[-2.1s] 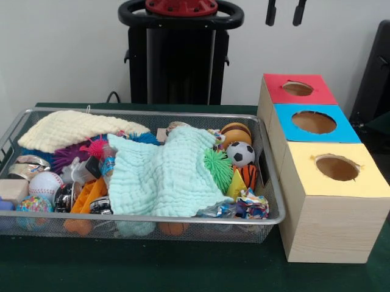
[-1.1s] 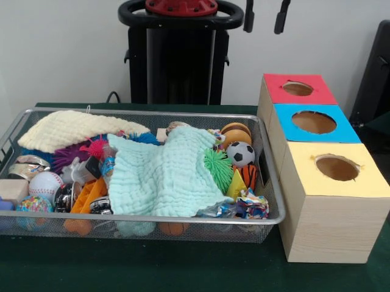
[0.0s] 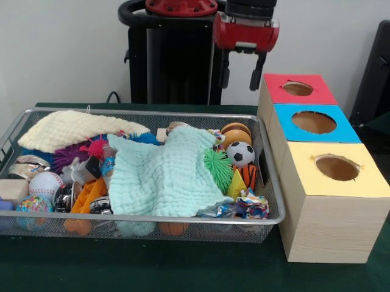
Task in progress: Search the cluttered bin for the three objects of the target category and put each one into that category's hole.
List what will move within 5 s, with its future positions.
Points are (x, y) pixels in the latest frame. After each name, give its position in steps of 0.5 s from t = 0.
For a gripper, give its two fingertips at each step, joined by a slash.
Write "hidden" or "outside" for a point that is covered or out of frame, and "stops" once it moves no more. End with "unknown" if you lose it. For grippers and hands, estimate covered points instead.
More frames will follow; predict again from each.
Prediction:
gripper: (247, 89)/(225, 88) (246, 122)/(224, 121) (245, 132)/(223, 131) (241, 147)/(220, 146) (240, 156)/(219, 156) (243, 154)/(222, 153) (245, 152)/(223, 152) (245, 157)/(225, 157) (249, 163)/(229, 163) (248, 171)/(228, 171) (250, 178)/(230, 179)

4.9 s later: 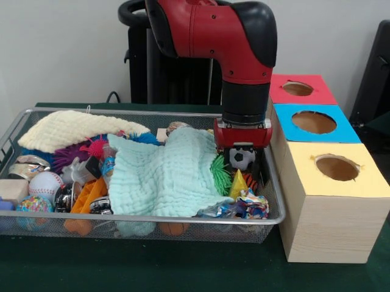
gripper: (250, 178)/(230, 179) (252, 185)/(231, 186) (251, 191)/(230, 191) (244, 192)/(230, 192) (237, 191)/(236, 191) (252, 161)/(252, 161) (257, 122)/(257, 122) (256, 122)/(256, 122) (278, 129)/(256, 131) (277, 130)/(255, 132) (276, 131)/(253, 132)

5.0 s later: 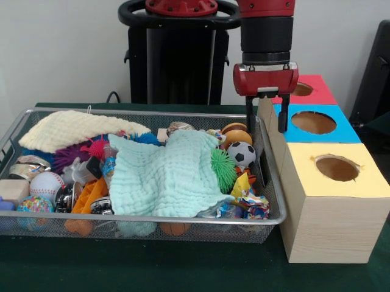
orange striped tiger toy: (246, 179) (246, 179) (246, 179) (246, 179) (246, 179) (249, 178) (249, 179) (252, 181) stops
green spiky rubber toy: (222, 169) (222, 169) (222, 169) (222, 169) (224, 170) (228, 169) (230, 171) (230, 174) (230, 174) stops
gripper: (276, 131)/(254, 132) (275, 135)/(253, 136) (268, 148)/(246, 149) (252, 157)/(232, 157) (243, 163)/(223, 164) (244, 168)/(225, 170) (248, 171)/(229, 174) (254, 172)/(233, 176) (262, 170)/(241, 174) (263, 174)/(241, 178) (264, 180)/(242, 184)

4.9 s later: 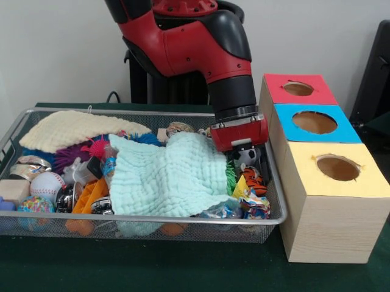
orange striped tiger toy: (254, 181) (254, 181) (254, 181) (255, 182) (256, 184) (257, 182) (259, 170) (260, 154) (258, 134) (256, 109) (257, 192)
green spiky rubber toy: (228, 176) (229, 176) (229, 176) (232, 175) (234, 174) (235, 174) (238, 174) stops
gripper: (264, 180)/(242, 184) (263, 181)/(242, 184) (262, 183)/(241, 185) (259, 183)/(259, 184) (255, 187)/(255, 187) (254, 184)/(254, 184) (263, 161)/(263, 161) (264, 147)/(264, 147) (261, 126)/(261, 126) (257, 85)/(257, 85) (280, 48)/(280, 48)

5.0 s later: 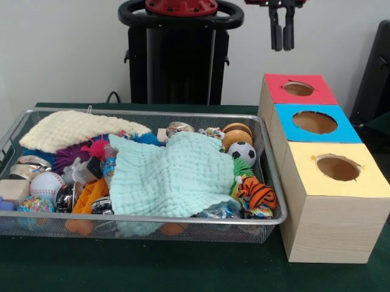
gripper: (280, 48)/(280, 48) (289, 40)/(289, 40) (265, 62)/(265, 62) (259, 90)/(259, 90) (278, 110)/(252, 112) (280, 134)/(253, 137) (265, 158)/(238, 161) (248, 170)/(224, 173) (251, 172)/(227, 175) (266, 169)/(243, 173) (279, 170)/(256, 173)

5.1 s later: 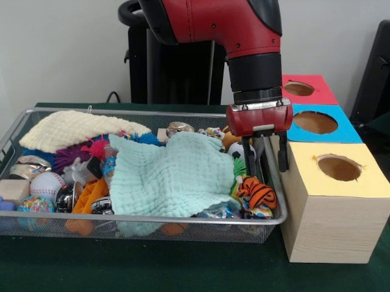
gripper: (278, 170)/(255, 174) (277, 169)/(254, 172) (277, 165)/(255, 168) (278, 173)/(255, 175) (282, 186)/(257, 188) (265, 190)/(240, 191) (228, 191)/(204, 192) (226, 191)/(201, 192) (231, 185)/(208, 186) (241, 171)/(219, 173) (247, 160)/(227, 163)

